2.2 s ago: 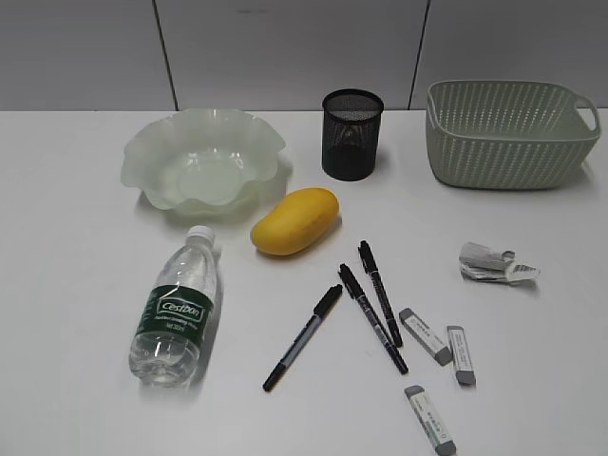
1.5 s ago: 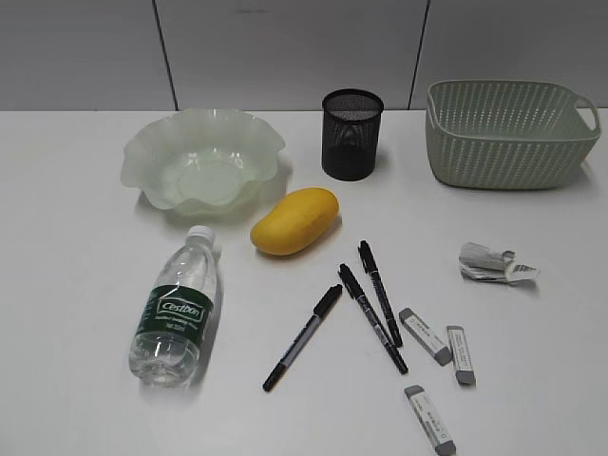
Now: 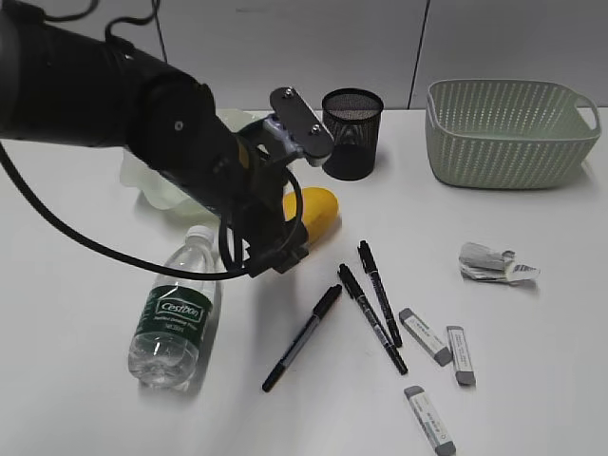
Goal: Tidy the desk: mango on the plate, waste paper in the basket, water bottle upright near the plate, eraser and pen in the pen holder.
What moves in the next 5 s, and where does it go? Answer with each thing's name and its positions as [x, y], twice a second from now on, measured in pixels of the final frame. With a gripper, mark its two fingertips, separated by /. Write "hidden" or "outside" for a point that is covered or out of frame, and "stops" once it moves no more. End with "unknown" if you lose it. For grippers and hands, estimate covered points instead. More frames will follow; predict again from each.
yellow mango: [295, 221] [295, 221] [295, 221] [305, 223] [292, 123] [255, 104] [211, 156] [208, 178] stops
robot's left gripper: [272, 210]/[299, 252] [298, 197]/[325, 237] [288, 197]/[315, 234] [281, 218]/[307, 254] [280, 179]/[308, 212] [175, 118]/[212, 135] [179, 162]/[219, 182] [160, 108]/[196, 123] outside outside outside

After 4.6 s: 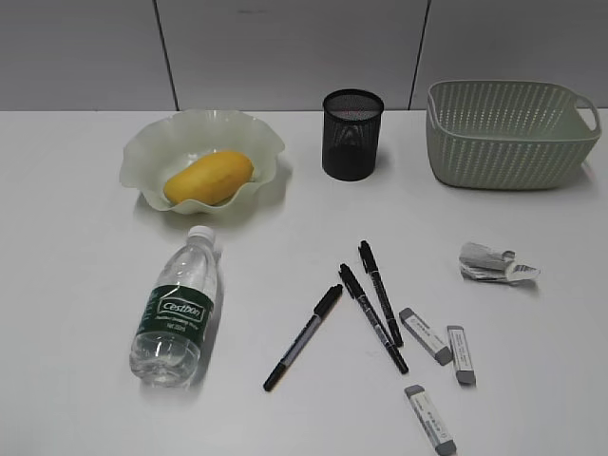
crumpled waste paper: [497, 265] [497, 265] [497, 265] [501, 172] [505, 79] [488, 85] [471, 140] [473, 144] stops
clear water bottle with green label: [177, 310] [177, 310] [177, 310] [177, 310] [177, 310] [177, 310] [177, 310] [177, 310] [177, 310] [177, 310] [164, 291]
robot's left gripper: outside outside outside outside outside outside outside outside outside [83, 234]/[141, 244] [174, 264]/[218, 270]
robot's right gripper: outside outside outside [496, 252]/[535, 238] [492, 209]/[493, 208] [499, 57]/[535, 47] [585, 95]/outside outside stops

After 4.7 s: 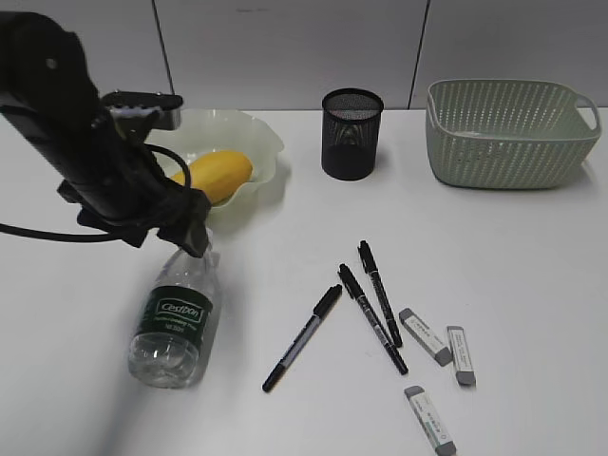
clear water bottle with green label: [177, 310] [154, 276] [132, 243] [128, 225] [129, 219] [128, 224] stops
robot's left gripper: [145, 240]/[198, 248] [182, 265]/[213, 269] [115, 182]/[147, 191] [98, 164]/[128, 176] [105, 179]/[140, 193] [65, 105]/[122, 123] outside outside stops
robot's right gripper: outside outside outside outside outside outside outside outside outside [568, 263]/outside [387, 249]/[421, 244]

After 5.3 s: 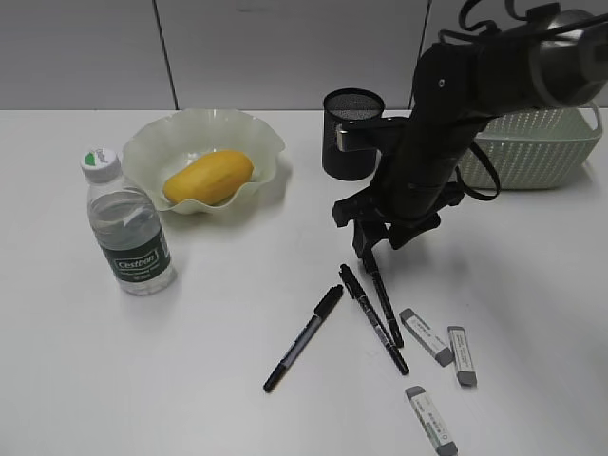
black marker pen: [380, 293] [386, 294] [373, 193] [365, 95] [359, 81] [349, 117] [343, 128] stops
black marker pen: [303, 337] [303, 337] [303, 337] [303, 337] [303, 337] [303, 337] [303, 337] [303, 337] [303, 337] [303, 337] [315, 271]
grey eraser in white sleeve: [426, 336] [426, 336] [435, 336] stops
robot's left gripper: outside outside outside outside outside outside outside outside outside/[30, 63] [288, 237]/[323, 264] [307, 289]/[338, 316]
robot's right gripper: [360, 250]/[392, 243] [367, 260]/[383, 256] [358, 205]/[367, 203] outside [354, 29]/[368, 27] [359, 23]/[399, 14] outside outside stops

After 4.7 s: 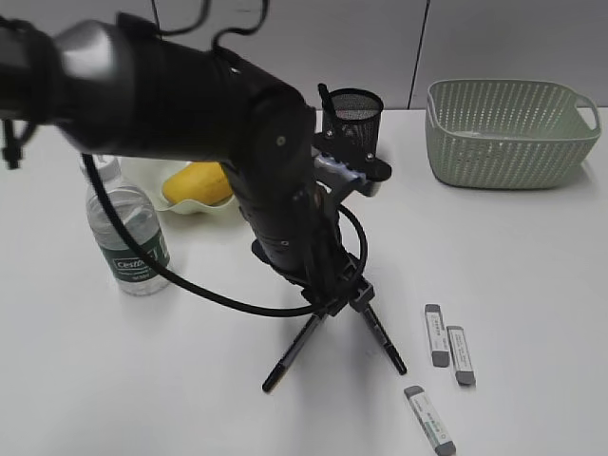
black marker pen: [303, 337] [325, 219] [346, 100] [363, 16] [360, 45] [352, 63] [350, 91] [347, 118] stops
robot's left gripper: [303, 277]/[336, 304] [314, 294]/[338, 315] [343, 208]/[351, 214] outside outside [347, 23]/[371, 31] [326, 7]/[350, 11] [104, 108]/[130, 121] outside stops

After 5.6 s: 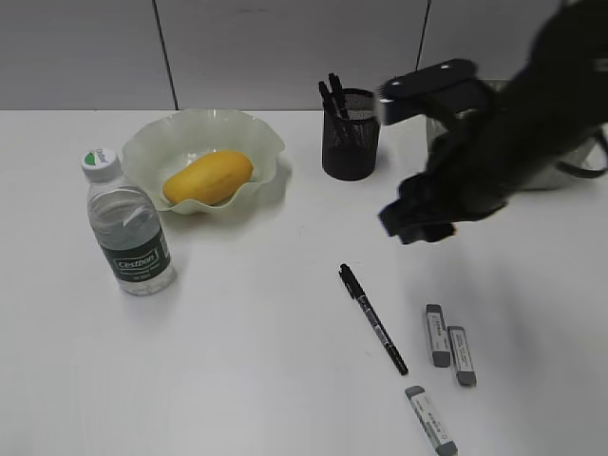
black marker pen: [372, 317] [372, 312] [372, 183] [372, 54] [357, 84] [346, 118] stops
robot's left gripper: outside outside outside outside outside outside outside outside [18, 46]/[50, 57] [319, 268]/[355, 281] [384, 344]/[437, 352]
robot's right gripper: [399, 232]/[430, 217] [341, 292]/[367, 278] [325, 224]/[335, 220] outside [346, 45]/[369, 40] [407, 10]/outside outside outside stops

